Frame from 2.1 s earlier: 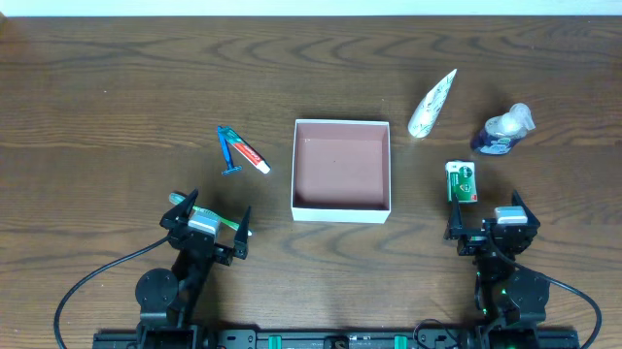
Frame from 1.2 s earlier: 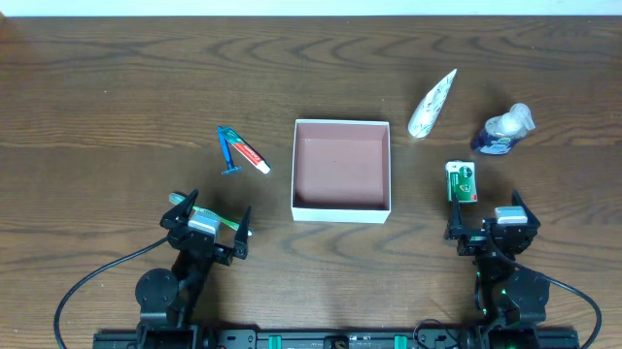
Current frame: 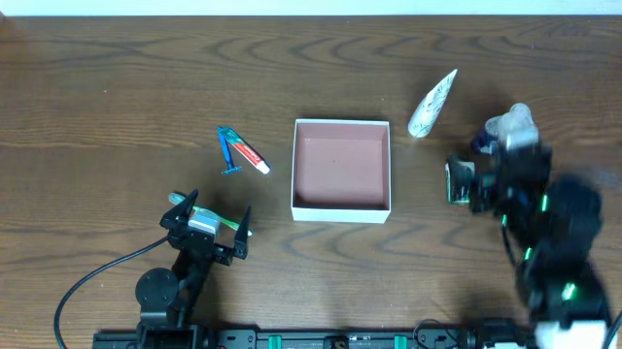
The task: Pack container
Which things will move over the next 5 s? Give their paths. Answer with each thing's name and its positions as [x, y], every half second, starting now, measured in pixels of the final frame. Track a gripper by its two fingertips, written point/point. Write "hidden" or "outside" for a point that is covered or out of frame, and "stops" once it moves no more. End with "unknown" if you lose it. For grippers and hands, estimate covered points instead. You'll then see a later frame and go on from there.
white patterned tube: [431, 106] [431, 106] [431, 106] [431, 106] [434, 109] [432, 91] [394, 84] [333, 107] [319, 120] [311, 121] [309, 123]
robot's right gripper: [448, 146]/[506, 131] [425, 82]/[472, 69] [429, 81]/[473, 93] [433, 82]/[465, 96] [445, 90]/[450, 93] [448, 92]/[448, 92] [397, 75]/[397, 75] [337, 97]/[337, 97] [321, 104]/[321, 104] [302, 106]/[318, 103] [288, 114]/[310, 110]

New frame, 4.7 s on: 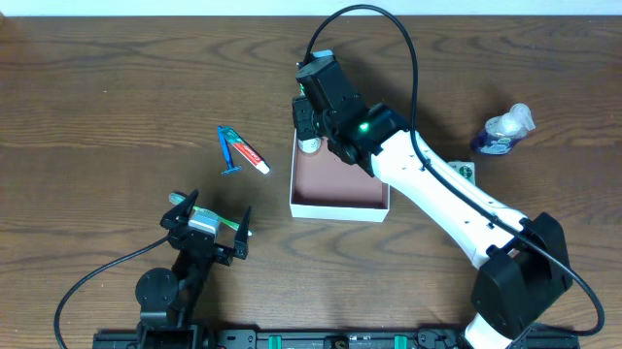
blue soap pump bottle: [502, 132] [502, 132] [502, 132] hidden [502, 132] [502, 132] [498, 131] [494, 135] [475, 135] [420, 123] [372, 115]
robot's right gripper: [297, 107]/[319, 104] [288, 117]/[309, 115] [295, 113]/[323, 111] [431, 53]/[470, 64] [494, 70]/[531, 85] [498, 93]/[537, 101] [494, 113]/[517, 116] [500, 114]/[512, 115] [498, 103]/[509, 104] [441, 75]/[451, 73] [364, 91]/[374, 88]

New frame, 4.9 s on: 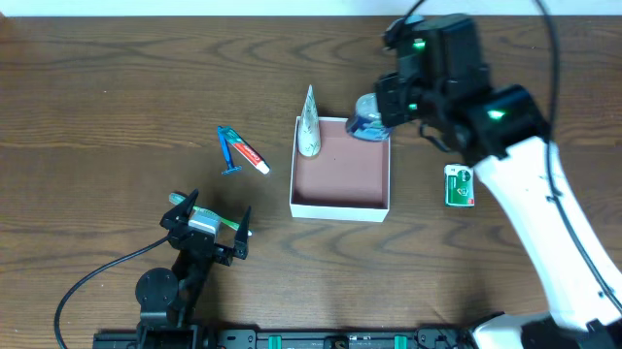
blue soap pump bottle: [373, 114] [363, 120] [353, 125] [344, 129] [338, 132] stops
robot's right gripper: [372, 88]/[382, 85] [347, 98]/[355, 95] [343, 97]/[352, 95] [335, 104]/[344, 101] [330, 108]/[338, 105] [324, 109]/[343, 102] [325, 104]/[348, 97] [339, 79]/[368, 71] [378, 85]/[411, 80] [440, 104]/[474, 111] [470, 158]/[501, 169]

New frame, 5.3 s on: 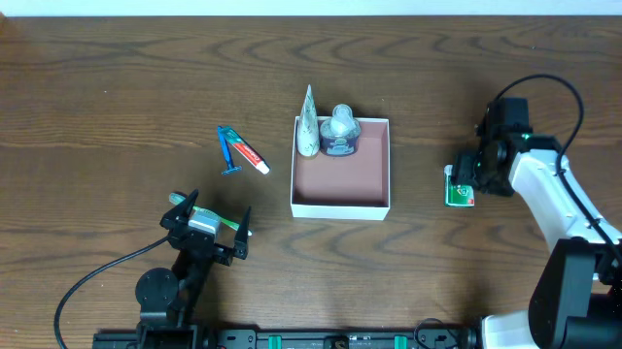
green and white soap pack: [459, 185] [459, 185] [459, 185] [458, 185] [457, 184] [440, 163] [418, 136] [379, 136] [368, 145] [364, 161] [359, 176]
robot's right gripper: [457, 177]/[488, 183] [441, 185]/[474, 190] [443, 178]/[472, 181] [442, 182]/[471, 185] [447, 182]/[466, 184] [438, 151]/[457, 154] [404, 130]/[420, 133] [368, 132]/[384, 135] [362, 133]/[391, 140] [362, 125]/[392, 132] [460, 91]/[502, 116]

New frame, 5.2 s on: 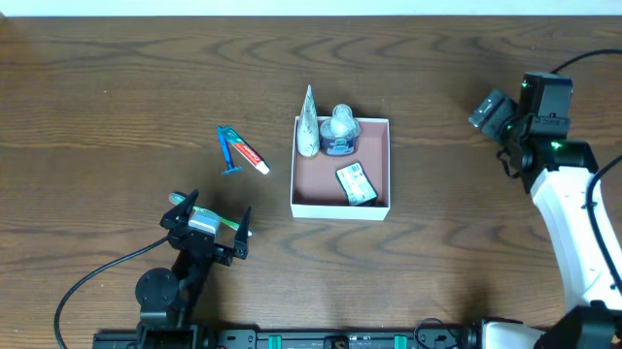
green toothbrush: [210, 214] [210, 214] [210, 214] [210, 214] [210, 214] [210, 213] [217, 201] [226, 187] [271, 175] [331, 166] [335, 182]
robot's left gripper: [198, 191]/[248, 209] [196, 187]/[246, 204] [160, 195]/[214, 192] [186, 195]/[231, 185] [198, 209]/[230, 182] [206, 216]/[228, 191] [214, 197]/[215, 196] [223, 202]/[224, 201] [288, 165]/[289, 166] [342, 163]/[342, 164] [347, 126]/[358, 178]

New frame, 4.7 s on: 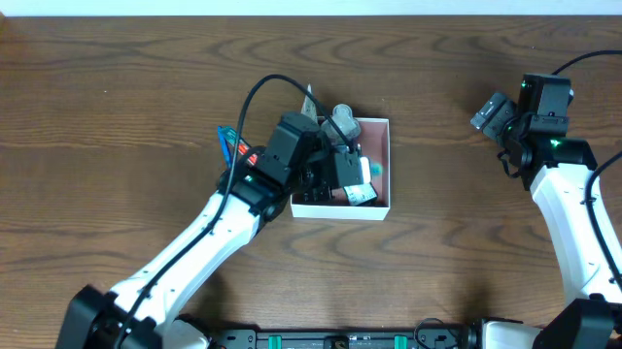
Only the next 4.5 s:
green toothbrush: [336, 171] [334, 188] stops
robot's left gripper: [344, 153]/[346, 173] [334, 119]/[356, 174] [158, 157]/[218, 149] [193, 163]/[239, 150] [195, 161]/[236, 144] [198, 173]/[236, 158] [186, 162]/[225, 150] [187, 160]/[225, 148] [190, 167]/[228, 156] [198, 163]/[221, 156]

